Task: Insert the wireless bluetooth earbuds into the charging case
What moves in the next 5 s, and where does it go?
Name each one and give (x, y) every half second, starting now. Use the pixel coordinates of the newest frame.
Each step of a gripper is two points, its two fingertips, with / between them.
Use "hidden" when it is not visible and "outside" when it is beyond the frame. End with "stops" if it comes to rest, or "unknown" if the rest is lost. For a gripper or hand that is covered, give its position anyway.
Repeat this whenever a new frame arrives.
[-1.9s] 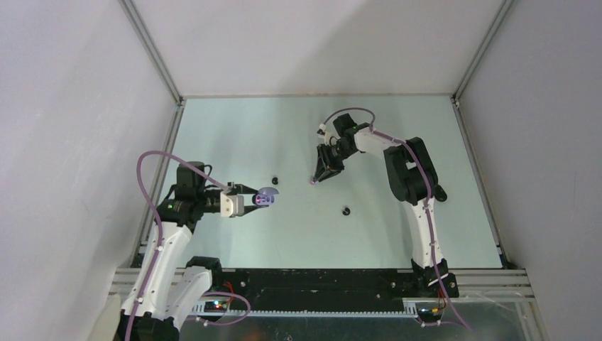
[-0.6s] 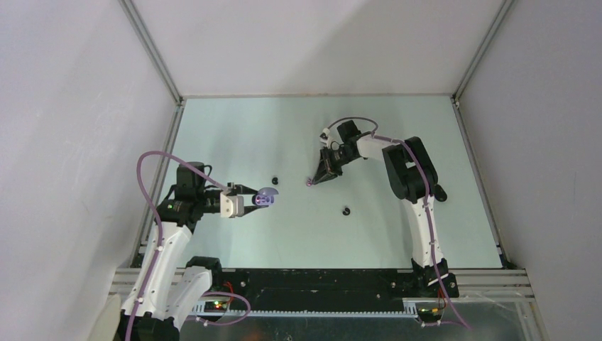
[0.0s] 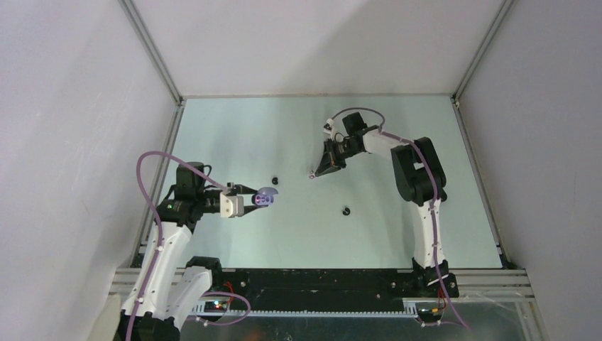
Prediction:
purple charging case: (266, 197) (271, 193) (277, 190) hidden hidden hidden hidden hidden hidden hidden hidden
purple earbud: (311, 175) (322, 164) (318, 172) hidden hidden hidden hidden hidden hidden hidden hidden
robot's left gripper: (268, 194)/(268, 204) (271, 190)/(271, 200) (281, 190)/(282, 199) stops
robot's right gripper: (316, 175)/(316, 175) (333, 154)/(333, 154) (323, 168)/(323, 168) (308, 187)/(308, 187) (295, 189)/(295, 189) (290, 189)/(290, 189) (290, 188)/(290, 188) (289, 186)/(289, 186) (290, 185)/(290, 185) (285, 190)/(285, 190) (290, 180)/(292, 169)

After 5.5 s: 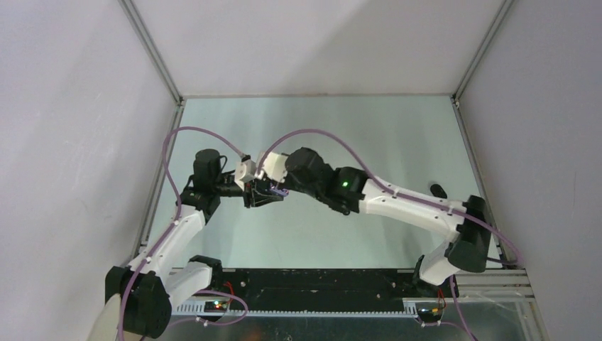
robot's left gripper: (284, 189)/(284, 198) (284, 190)/(284, 198) (283, 194)/(283, 202) (282, 201)/(282, 210) (283, 200)/(282, 209) (284, 188)/(284, 197) (285, 194)/(285, 202) (285, 195)/(285, 204) (285, 196)/(285, 204) (285, 196)/(285, 205) (285, 185)/(284, 213)
robot's right gripper: (291, 174)/(294, 164) (289, 185)/(292, 175) (292, 167)/(295, 159) (282, 192)/(284, 186) (283, 199)/(284, 194) (305, 198)/(308, 175) (288, 204)/(288, 182) (286, 203)/(286, 195) (286, 205)/(285, 195) stops

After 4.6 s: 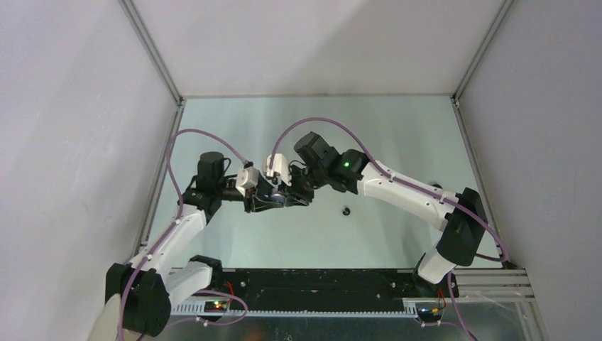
purple charging case: (278, 197) (275, 192) (297, 143) (315, 132) (330, 135) (334, 137) stops
robot's left gripper: (285, 196)/(284, 204) (285, 184)/(284, 213) (269, 172)/(274, 200) (268, 170)/(273, 199) (268, 170)/(273, 199) (268, 173)/(273, 201) (267, 172)/(272, 202) (261, 162)/(267, 194) (262, 175)/(266, 206) (255, 178)/(260, 209) (254, 179)/(260, 209)
robot's right gripper: (285, 204)/(285, 197) (281, 204)/(281, 196) (299, 155)/(301, 149) (329, 136)/(333, 135) (329, 142)/(334, 143) (330, 144)/(339, 147) (362, 150)/(385, 144) (440, 173)/(468, 173) (433, 204)/(458, 207) (426, 191)/(449, 190) (425, 183)/(440, 181)

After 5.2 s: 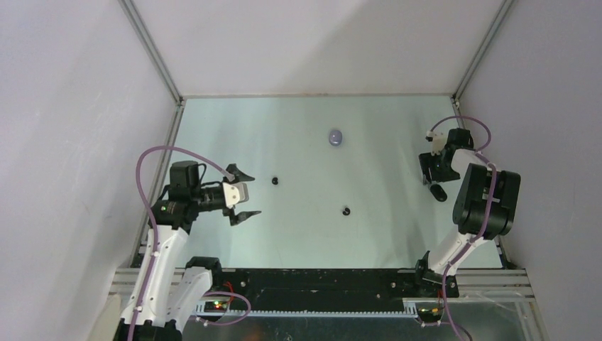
black charging case: (438, 192) (442, 196) (446, 204) (446, 204) (431, 196) (348, 148) (331, 138) stops
robot's left gripper: (255, 180)/(261, 210) (251, 179)/(258, 209) (252, 175)/(258, 206) (255, 176)/(261, 208) (259, 156)/(271, 184) (276, 132)/(291, 155) (288, 136)/(301, 158) (309, 132)/(326, 152) (310, 136)/(329, 154) (314, 134)/(333, 152) (305, 130)/(325, 146)
robot's right gripper: (425, 184)/(442, 181) (436, 186)/(439, 185) (428, 195)/(445, 190) (435, 203)/(452, 201) (427, 198)/(437, 196) (340, 144)/(346, 136) (322, 139)/(325, 140) (325, 130)/(326, 136) (325, 131)/(326, 137) (324, 131)/(325, 138) (329, 130)/(330, 136)

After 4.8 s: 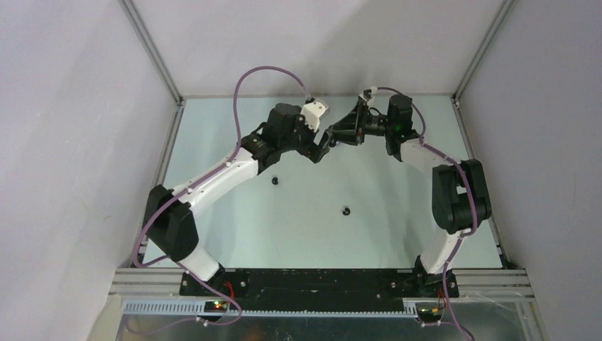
black charging case: (331, 138) (331, 141) (331, 142) (330, 142) (329, 143) (328, 159) (325, 177) (322, 190) (321, 193) (321, 196) (327, 170)
robot's left gripper: (309, 132)/(328, 148) (313, 135)/(332, 153) (319, 137)/(339, 155) (319, 138)/(332, 150) (327, 149)/(330, 153) (330, 165)/(331, 169) (321, 180)/(321, 186) (317, 193)/(317, 198) (317, 195)/(317, 200) (317, 197)/(317, 203) (313, 174)/(315, 203)
robot's right gripper: (328, 130)/(329, 136) (327, 133)/(329, 139) (323, 136)/(325, 141) (327, 136)/(329, 141) (328, 139)/(330, 144) (338, 146)/(346, 143) (352, 179)/(356, 149) (324, 199)/(323, 177) (321, 199)/(321, 190) (322, 203)/(321, 193) (324, 193)/(323, 186)

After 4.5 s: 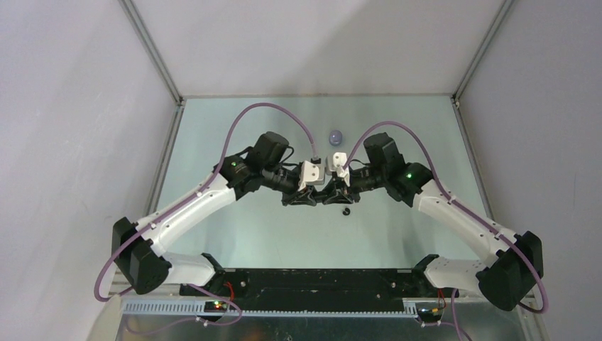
black charging case: (321, 196) (328, 168) (335, 139) (326, 143) (322, 146) (322, 150) (324, 152) (324, 154) (324, 156) (324, 166) (327, 180)
robot's left gripper: (317, 198)/(317, 203) (308, 166)/(312, 195) (299, 123)/(308, 144) (318, 139)/(321, 155) (323, 147)/(325, 157) (324, 153)/(324, 158) (324, 153)/(325, 161) (324, 153)/(325, 161) (323, 157)/(324, 161) (322, 167)/(323, 172) (325, 181)/(326, 187)
robot's right gripper: (322, 200)/(321, 195) (328, 184)/(328, 178) (336, 144)/(337, 140) (327, 147)/(327, 144) (325, 149)/(326, 146) (324, 155)/(324, 151) (327, 157)/(327, 153) (325, 160)/(324, 156) (327, 163)/(325, 154) (338, 172)/(335, 158) (334, 185)/(332, 171)

